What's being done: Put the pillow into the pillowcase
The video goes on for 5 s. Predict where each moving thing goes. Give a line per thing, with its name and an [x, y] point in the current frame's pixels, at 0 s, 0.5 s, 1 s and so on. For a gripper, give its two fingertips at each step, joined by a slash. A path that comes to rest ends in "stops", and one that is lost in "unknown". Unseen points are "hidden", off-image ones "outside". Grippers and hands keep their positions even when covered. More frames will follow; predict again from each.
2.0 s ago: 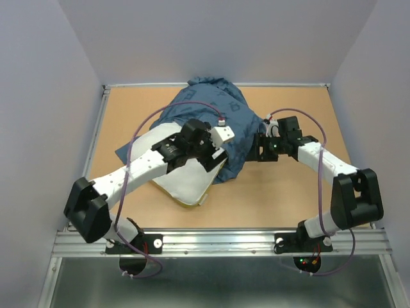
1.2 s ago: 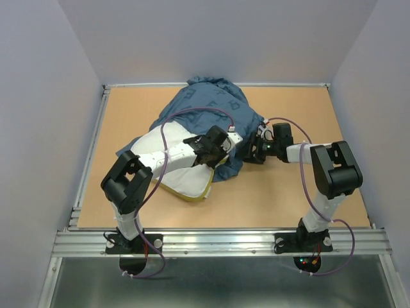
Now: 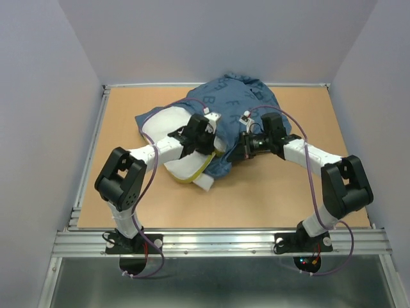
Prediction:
white pillow with yellow trim: [202, 132] [200, 130] [199, 130] [200, 130] [203, 131] [216, 133] [215, 133] [215, 133] [215, 133] [215, 132] [221, 124]
blue cartoon-print pillowcase: [224, 119] [225, 122] [226, 122] [229, 122] [237, 121] [243, 119] [246, 119] stops
robot's left gripper: [213, 148]/[213, 148] [204, 150]/[204, 150] [204, 149]/[204, 149] [204, 150]/[204, 150] [214, 151]/[214, 151] [225, 146]/[233, 150] [170, 125]/[182, 129] [170, 136]/[183, 149] [223, 163]/[222, 185] [226, 161]/[228, 170] [223, 138]/[223, 138]
robot's right gripper: [226, 159]/[226, 159] [270, 140]/[277, 141] [285, 130]/[297, 133] [320, 126]/[320, 126] [303, 123]/[319, 126] [272, 121]/[281, 122] [231, 143]/[239, 138] [235, 139]/[245, 133] [257, 151]/[275, 146] [252, 175]/[269, 174] [247, 157]/[247, 157]

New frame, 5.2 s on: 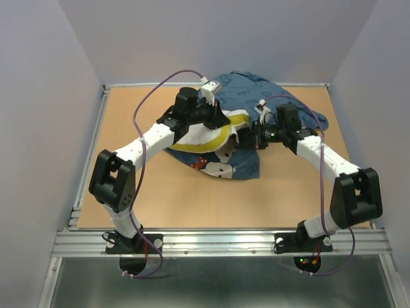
white pillow with yellow trim: [224, 120] [229, 126] [227, 125] [225, 118] [219, 108] [210, 95] [218, 133] [215, 128] [210, 148] [210, 156] [211, 156]
blue cartoon-print pillowcase: [247, 123] [247, 127] [245, 125] [245, 122] [241, 115] [236, 105] [224, 133] [222, 133] [216, 141] [214, 144] [215, 144]
robot's left gripper: [229, 121]/[229, 121] [240, 136]/[240, 136] [237, 135]/[237, 135] [239, 127]/[239, 127] [245, 117]/[245, 117] [225, 91]/[226, 91] [242, 122]/[242, 122] [221, 92]/[223, 93] [177, 125]/[188, 143] [162, 153]/[170, 170] [157, 178]/[160, 195]
robot's right gripper: [238, 148]/[238, 148] [243, 157]/[248, 154] [260, 163]/[278, 163] [249, 161]/[249, 161] [243, 140]/[243, 140] [239, 142]/[239, 142] [240, 151]/[240, 151] [247, 155]/[247, 155] [248, 162]/[248, 162] [251, 166]/[251, 166] [252, 168]/[252, 168]

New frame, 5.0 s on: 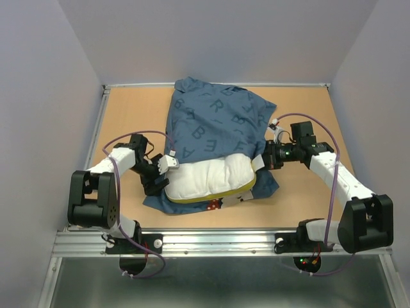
white pillow with yellow trim: [211, 156] [214, 124] [221, 88] [229, 65] hidden hidden [222, 98] hidden hidden hidden hidden
blue cartoon-print pillowcase: [215, 144] [216, 125] [216, 109] [222, 93] [224, 85] [222, 84] [225, 87] [232, 72] [233, 71] [228, 74] [238, 72]
robot's left gripper: [157, 178]/[160, 195] [164, 170]/[164, 170] [123, 28]/[123, 28] outside outside outside outside outside outside outside outside
robot's right gripper: [252, 168]/[252, 168] [254, 151]/[254, 151] [311, 31]/[311, 31] [326, 3]/[326, 3] outside outside outside outside outside outside outside

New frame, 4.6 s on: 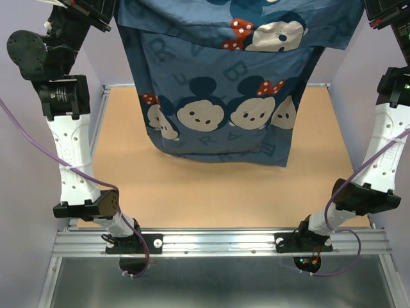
white pillow with yellow trim: hidden hidden hidden hidden hidden hidden [206, 145] [222, 159] [221, 159] [235, 152] [239, 150]
blue cartoon-print pillowcase: [227, 74] [241, 71] [237, 85] [218, 135] [195, 144] [194, 144] [222, 147] [234, 164] [231, 165] [247, 153] [252, 149]
robot's left gripper: outside outside [144, 48]/[144, 48] [141, 161]/[141, 161] [111, 110]/[119, 114] [130, 116]/[139, 119] [185, 131]/[189, 133] [192, 136]/[199, 140] [169, 143]/[178, 146] [158, 146]/[166, 149] [164, 130]/[174, 133]
robot's right gripper: outside outside [331, 58]/[331, 58] [283, 181]/[288, 170] [282, 129]/[294, 120] [231, 120]/[241, 113] [248, 149]/[255, 144] [247, 137]/[260, 130] [255, 150]/[265, 143] [270, 132]/[282, 125] [211, 122]/[225, 110]

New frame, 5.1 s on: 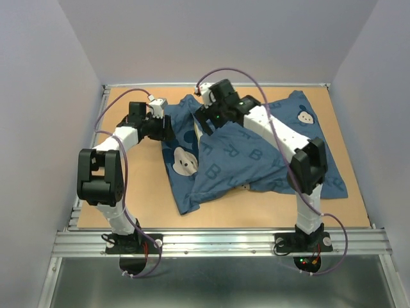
white pillow with yellow trim: [239, 150] [239, 149] [240, 149] [244, 145] [248, 145] [251, 145] hidden hidden hidden hidden hidden
blue cartoon-print pillowcase: [252, 149] [252, 149] [252, 148] [257, 147] [260, 148] [260, 148] [257, 149] [255, 150] [257, 150] [263, 141] [267, 131]
robot's left gripper: [165, 135]/[175, 137] [156, 133]/[168, 134] [164, 135]/[177, 137] [190, 146]/[201, 147] [202, 139]/[207, 139] [179, 135]/[179, 135] [196, 118]/[196, 118] [202, 112]/[202, 112] [202, 114]/[202, 114] [189, 134]/[189, 134] [197, 118]/[198, 120]
robot's right gripper: [205, 129]/[219, 116] [198, 148]/[212, 134] [208, 138]/[208, 138] [211, 133]/[211, 133] [214, 132]/[214, 132] [222, 144]/[223, 144] [209, 141]/[209, 140] [205, 129]/[217, 123] [210, 158]/[218, 155] [228, 143]/[228, 143] [226, 140]/[226, 140]

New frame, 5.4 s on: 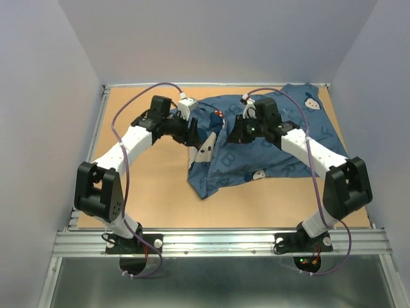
blue cartoon-print pillowcase: [263, 137] [262, 137] [255, 136] [237, 129] [228, 124] [228, 124] [228, 123] [226, 118] [227, 132] [221, 145] [213, 141]
robot's left gripper: [194, 138]/[202, 143] [214, 135]/[219, 138] [178, 127]/[189, 133] [151, 147]/[164, 159] [137, 155]/[151, 166] [143, 155]/[155, 165] [155, 155]/[155, 155] [138, 86]/[138, 86] [123, 65]/[123, 65] [142, 78]/[152, 81] [101, 78]/[120, 80]
robot's right gripper: [227, 140]/[228, 140] [238, 134]/[244, 133] [276, 147]/[287, 144] [230, 137]/[245, 134] [279, 160]/[297, 152] [284, 175]/[301, 165] [295, 163]/[295, 163] [328, 89]/[328, 89] [356, 35]/[356, 35] [299, 89]/[319, 82] [315, 91]/[339, 83]

